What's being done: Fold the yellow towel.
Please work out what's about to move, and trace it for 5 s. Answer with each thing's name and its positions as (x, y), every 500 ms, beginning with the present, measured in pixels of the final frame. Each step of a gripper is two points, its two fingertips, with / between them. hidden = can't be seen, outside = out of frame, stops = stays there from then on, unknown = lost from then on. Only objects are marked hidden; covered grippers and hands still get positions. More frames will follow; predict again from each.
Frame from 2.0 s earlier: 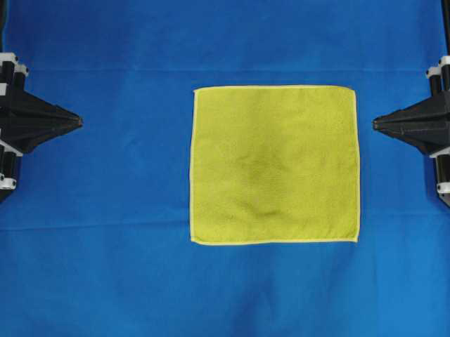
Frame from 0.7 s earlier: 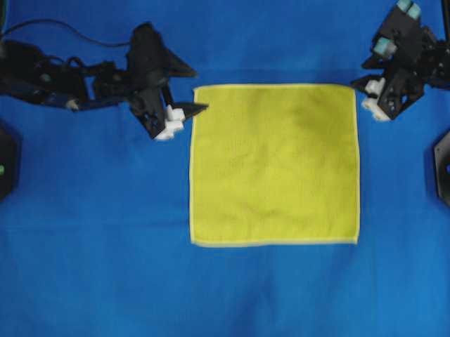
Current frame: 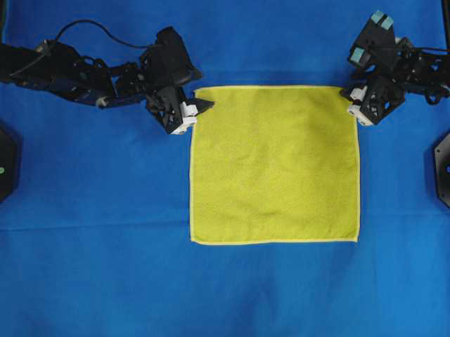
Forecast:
yellow towel: (275, 165) (275, 163) (276, 162) (276, 172) (276, 189) (275, 199) stops
robot's left gripper: (203, 73)/(216, 106) (208, 89)/(210, 94) (212, 93)/(214, 98) (212, 116)/(213, 121) (209, 180)/(209, 186) (202, 216)/(202, 222) (206, 211)/(204, 230) (202, 235)/(196, 269) (213, 195)/(212, 228) (215, 163)/(215, 195) (210, 159)/(211, 186)
robot's right gripper: (339, 100)/(358, 72) (345, 94)/(351, 84) (349, 85)/(356, 75) (350, 101)/(356, 91) (354, 171)/(358, 159) (354, 207)/(357, 195) (349, 217)/(356, 190) (355, 250)/(360, 214) (345, 212)/(354, 177) (345, 174)/(360, 142) (345, 177)/(360, 146)

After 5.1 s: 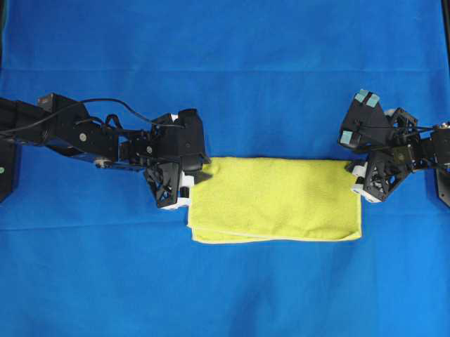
yellow towel: (275, 200) (275, 198) (276, 194) (283, 176) (292, 153) (309, 143) (330, 143) (323, 147) (296, 154) (283, 157) (273, 155)
robot's left gripper: (209, 162)/(210, 181) (209, 170)/(209, 176) (209, 173)/(209, 180) (210, 173)/(210, 180) (242, 200)/(241, 208) (310, 215)/(309, 223) (334, 219)/(333, 227) (346, 225)/(345, 233) (274, 222)/(273, 229) (264, 224)/(264, 231) (244, 201)/(240, 243)
robot's right gripper: (345, 177)/(360, 146) (348, 168)/(353, 157) (349, 155)/(355, 143) (359, 145)/(365, 133) (347, 80)/(356, 69) (311, 37)/(320, 27) (320, 38)/(330, 27) (337, 51)/(347, 41) (274, 62)/(281, 52) (262, 65)/(270, 54) (254, 73)/(275, 42)

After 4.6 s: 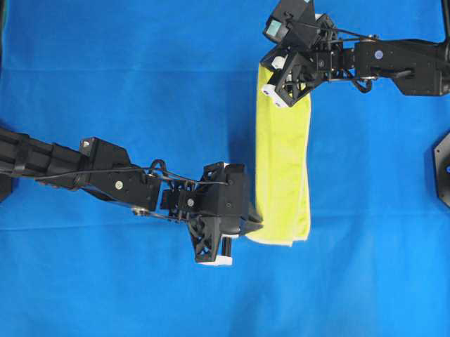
yellow towel: (283, 157) (271, 155) (266, 154) (266, 154) (266, 154) (266, 154) (266, 154) (266, 153) (268, 146) (272, 136) (272, 151)
robot's left gripper: (263, 223)/(262, 232) (237, 196)/(233, 238) (212, 140)/(211, 185) (188, 93)/(191, 139) (188, 94)/(192, 140) (217, 70)/(225, 112) (239, 56)/(251, 91) (238, 62)/(246, 82) (243, 72)/(245, 77) (244, 54)/(247, 61) (244, 78)/(245, 85)
robot's right gripper: (261, 65)/(268, 54) (254, 73)/(275, 41) (280, 70)/(302, 36) (326, 91)/(344, 53) (327, 94)/(343, 56) (311, 87)/(330, 52) (299, 91)/(319, 60) (287, 97)/(303, 68) (292, 89)/(299, 78) (302, 69)/(310, 58) (301, 95)/(309, 82)

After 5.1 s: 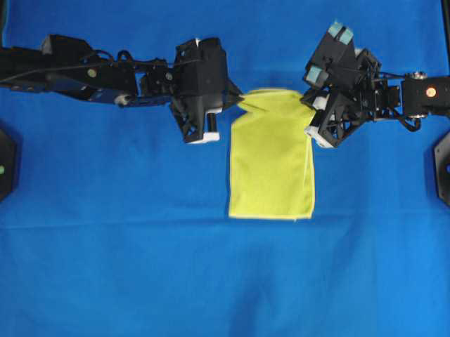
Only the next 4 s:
yellow towel: (272, 155) (272, 168) (271, 175) stops
robot's left gripper: (243, 96)/(243, 103) (237, 169)/(235, 176) (231, 193)/(230, 200) (235, 189)/(228, 219) (228, 195)/(218, 228) (177, 174)/(167, 212) (108, 127)/(104, 167) (78, 122)/(76, 159) (78, 121)/(76, 157)
robot's right gripper: (302, 108)/(309, 95) (302, 167)/(308, 153) (299, 189)/(305, 176) (294, 210)/(308, 174) (291, 238)/(302, 197) (316, 195)/(326, 147) (366, 165)/(374, 118) (374, 161)/(383, 119) (374, 161)/(383, 118)

